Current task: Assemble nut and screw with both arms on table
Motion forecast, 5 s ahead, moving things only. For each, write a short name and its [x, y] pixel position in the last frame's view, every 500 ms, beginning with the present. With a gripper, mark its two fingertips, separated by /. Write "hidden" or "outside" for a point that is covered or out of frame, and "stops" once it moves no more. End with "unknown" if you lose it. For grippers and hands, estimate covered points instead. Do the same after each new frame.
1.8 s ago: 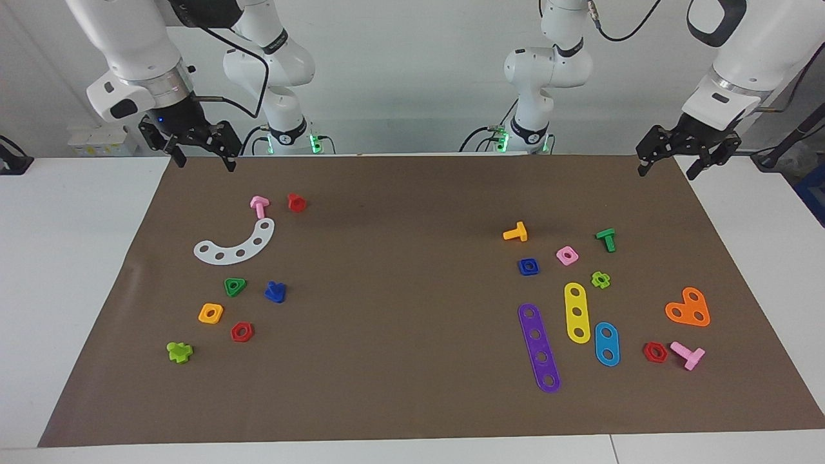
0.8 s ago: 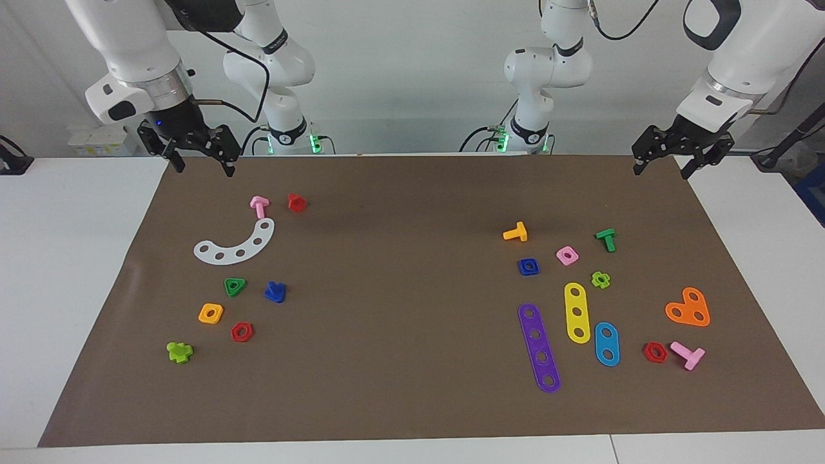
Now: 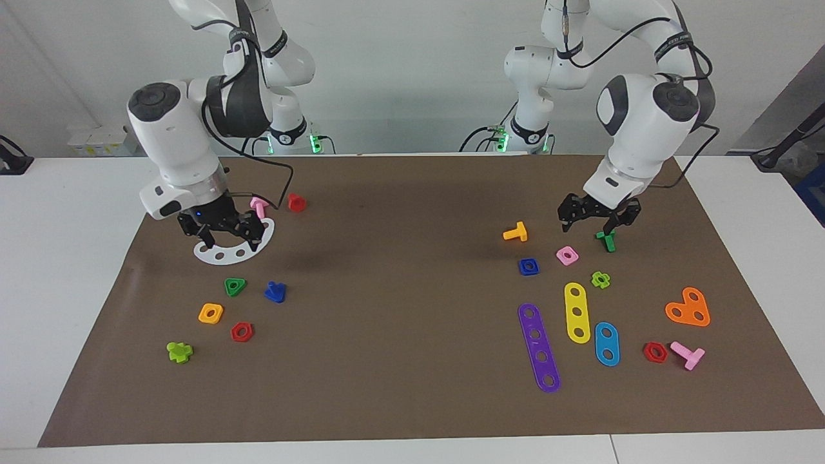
blue screw: [275, 293] [275, 293] [275, 293] [275, 293] [283, 293] [326, 290] [386, 286] [412, 284] stops
blue square nut: [527, 267] [527, 267] [528, 267] [531, 266] [535, 263] [549, 259] [562, 255] [550, 256] [519, 258] [465, 262] [426, 264]
robot's left gripper: [569, 227]/[608, 229] [542, 253]/[575, 254] [519, 274]/[548, 272] [523, 272]/[541, 270] [524, 270]/[540, 269] [540, 261]/[557, 260] [552, 257]/[570, 255] [543, 257]/[561, 256] [511, 262]/[528, 260] [451, 265]/[468, 262] [417, 269]/[434, 266]
robot's right gripper: [212, 243]/[252, 246] [251, 286]/[286, 286] [261, 292]/[290, 292] [263, 292]/[284, 292] [271, 290]/[279, 289] [319, 286]/[327, 287] [388, 283]/[395, 284] [412, 278]/[419, 279] [397, 275]/[424, 280] [307, 255]/[345, 265] [230, 235]/[270, 243]

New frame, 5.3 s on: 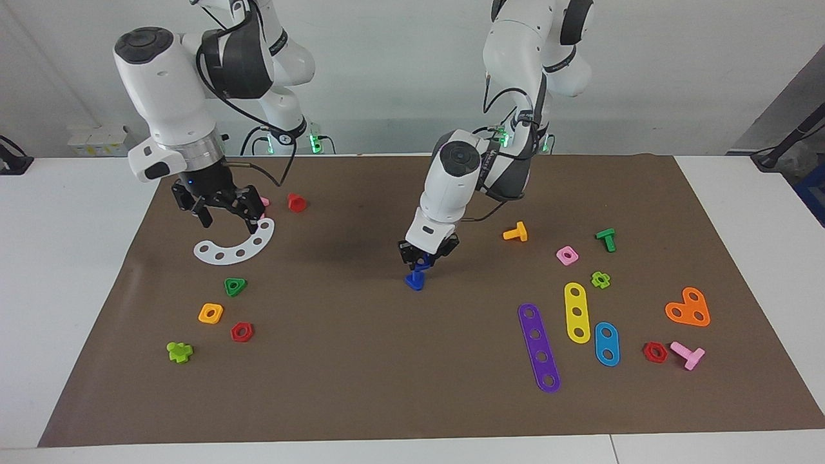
robot's left gripper: [411, 268]/[428, 265] [410, 274]/[426, 271] [408, 276]/[424, 272] [409, 275]/[426, 272] [411, 272]/[445, 265] [503, 260]/[541, 256] [609, 228]/[651, 231] [635, 196]/[679, 198] [640, 199]/[685, 201] [643, 199]/[689, 200] [666, 196]/[709, 194]
robot's right gripper: [210, 224]/[252, 230] [186, 197]/[233, 199] [195, 190]/[242, 189] [194, 190]/[241, 189] [194, 190]/[241, 189] [194, 190]/[241, 189] [194, 190]/[241, 189] [194, 190]/[241, 189] [192, 186]/[239, 187] stops

